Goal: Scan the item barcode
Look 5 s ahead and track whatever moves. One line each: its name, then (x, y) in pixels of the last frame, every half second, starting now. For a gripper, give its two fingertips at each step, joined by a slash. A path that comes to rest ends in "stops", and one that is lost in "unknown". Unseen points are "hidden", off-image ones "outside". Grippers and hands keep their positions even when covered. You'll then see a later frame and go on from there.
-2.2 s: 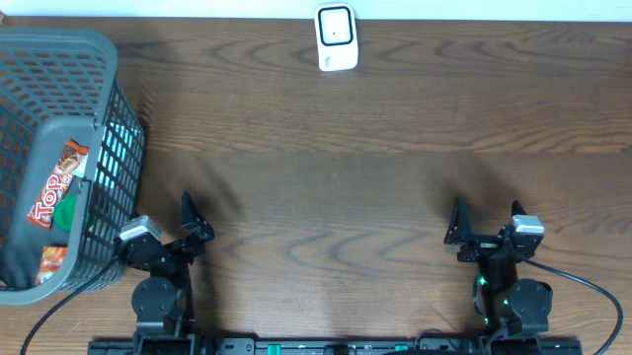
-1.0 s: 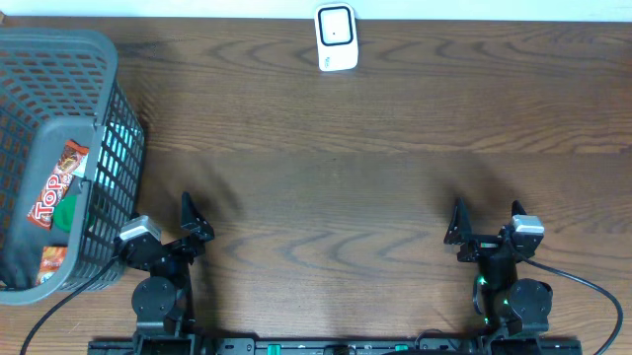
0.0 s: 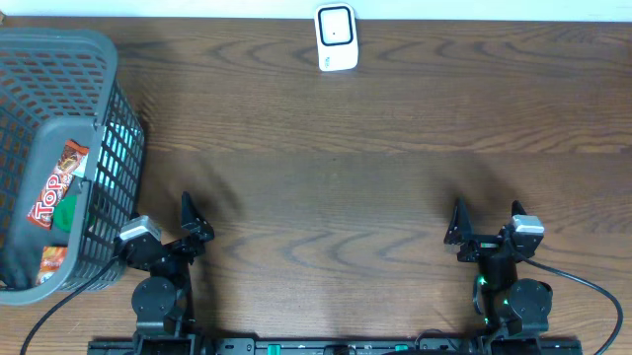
robot's left gripper: (137, 214)/(183, 196) (137, 214)/(183, 196) (137, 214)/(183, 196) (154, 208)/(200, 197) (170, 204)/(217, 198) (178, 171)/(228, 169) (132, 136)/(192, 121) (16, 141)/(61, 90) outside/(0, 135) (10, 220)/(45, 172) (39, 236)/(70, 192)

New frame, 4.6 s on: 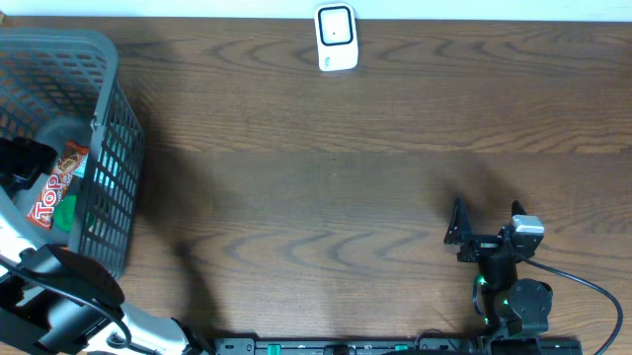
small jar with green lid: (71, 215) (71, 215) (72, 216) (74, 217) (75, 219) (75, 220) hidden hidden (28, 197) hidden (261, 142)
robot's left gripper: (15, 223)/(49, 176) (44, 239)/(75, 195) (61, 241)/(88, 198) (70, 253)/(98, 210) (74, 262)/(102, 219) (74, 264)/(101, 221) (89, 274)/(115, 232) (91, 267)/(108, 238) (17, 214)/(35, 178) (102, 143)/(127, 109) (238, 148)/(262, 121)

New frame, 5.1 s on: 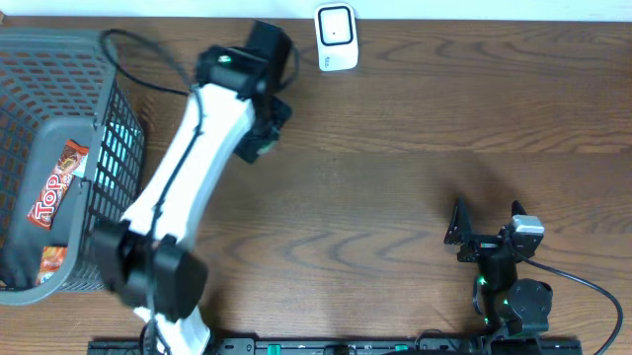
small jar with green lid: (261, 142) (288, 151) (311, 159) stops
robot's left gripper: (247, 154)/(268, 127) (282, 168)/(294, 144) (307, 174)/(317, 148) (302, 183)/(316, 150) (264, 133)/(291, 86) (94, 140)/(117, 77) (7, 198)/(17, 130) (24, 191)/(37, 137) (48, 188)/(63, 141) (83, 201)/(95, 157) (89, 199)/(101, 156)

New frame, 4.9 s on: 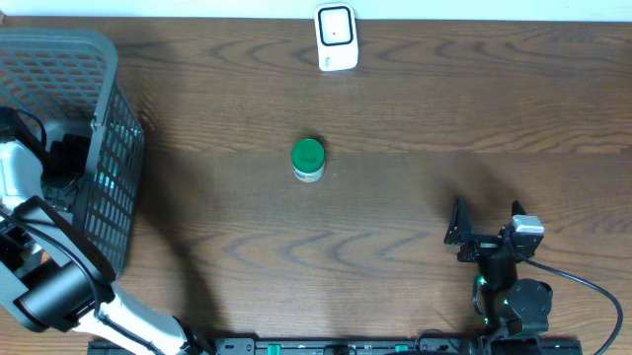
light teal wipes packet: (102, 158) (102, 158) (101, 158) (98, 156) (88, 149) (47, 123) (152, 126) (257, 129) (361, 132) (374, 142) (387, 151)
robot's left gripper: (88, 199)/(100, 155) (97, 196)/(108, 153) (103, 178)/(113, 136) (112, 161)/(112, 159) (101, 177)/(102, 175) (54, 152)/(55, 150) (82, 148)/(84, 145) (220, 138)/(222, 136) (345, 151)/(347, 150) (371, 175)/(373, 173) (386, 176)/(387, 174)

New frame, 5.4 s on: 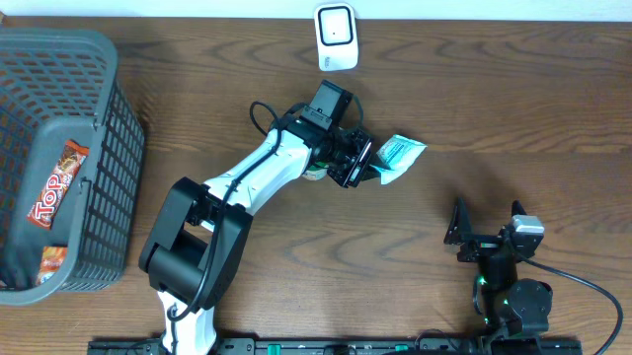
light teal wipes packet: (397, 159) (392, 150) (397, 151) (386, 168) hidden hidden hidden (362, 174) stops
robot's left gripper: (386, 173)/(387, 171) (380, 167)/(381, 165) (385, 166)/(387, 165) (376, 185)/(378, 184) (352, 183)/(354, 183) (343, 174)/(365, 180) (332, 101)/(389, 110) (101, 121)/(166, 94) (11, 179)/(52, 119) outside/(28, 141) (3, 228)/(10, 173)

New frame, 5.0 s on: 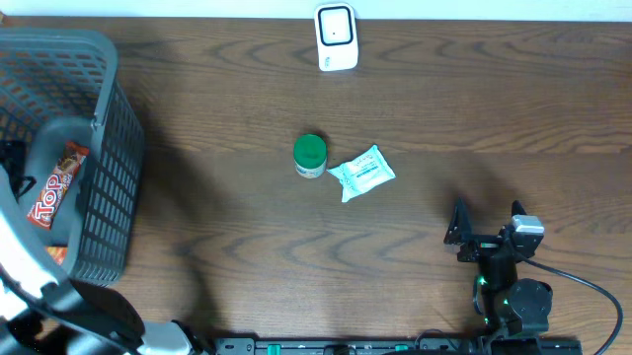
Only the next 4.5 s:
red TOP chocolate bar: (57, 183) (57, 183) (57, 183) (57, 183) (57, 183) (65, 179) (57, 170) (45, 162) (70, 135) (189, 138)
robot's left gripper: (3, 228)/(10, 173) (22, 224)/(18, 175) (41, 218)/(28, 174) (49, 215)/(37, 174) (56, 217)/(45, 177) (64, 205)/(59, 189) (69, 206)/(68, 205) (21, 172)/(20, 170) (28, 136)/(27, 134) (200, 119)/(201, 117)

